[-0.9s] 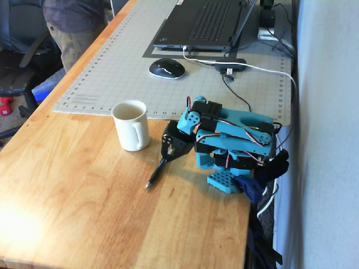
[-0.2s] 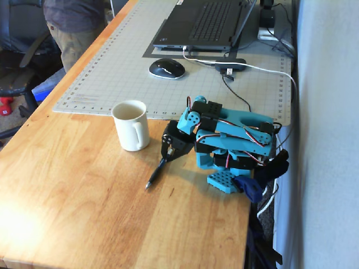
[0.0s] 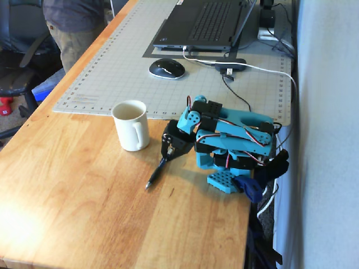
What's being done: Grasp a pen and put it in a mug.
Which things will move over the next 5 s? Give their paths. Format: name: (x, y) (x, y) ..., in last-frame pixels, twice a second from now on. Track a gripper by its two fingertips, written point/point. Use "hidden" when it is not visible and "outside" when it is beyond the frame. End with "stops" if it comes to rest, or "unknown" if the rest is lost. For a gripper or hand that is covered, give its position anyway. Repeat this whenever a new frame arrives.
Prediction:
dark blue pen: (159, 168) (159, 168) (159, 168) (158, 168) (158, 169) (157, 169) (156, 171) (154, 173) (145, 169) (123, 149) (101, 109)
gripper: (166, 161)/(166, 161) (166, 153)/(165, 153) (173, 161)/(163, 158) (163, 162)/(153, 157) (168, 166)/(158, 162) (168, 166)/(158, 163) (159, 164)/(155, 162) (160, 169)/(155, 167) (150, 168)/(145, 165) (123, 146)/(119, 142) (98, 97)/(95, 93)

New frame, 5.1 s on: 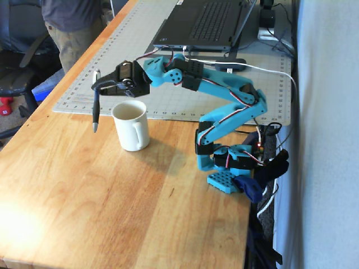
dark blue pen: (96, 101) (105, 89) (113, 78) (117, 93) (121, 109) (123, 118) stops
gripper: (95, 92)/(92, 89) (101, 69)/(98, 73) (105, 72)/(103, 76) (105, 95)/(104, 100) (112, 95)/(109, 102) (107, 86)/(100, 105) (97, 84)/(84, 92) (104, 92)/(92, 79) (116, 117)/(111, 112) (143, 138)/(140, 136) (158, 160)/(155, 158)

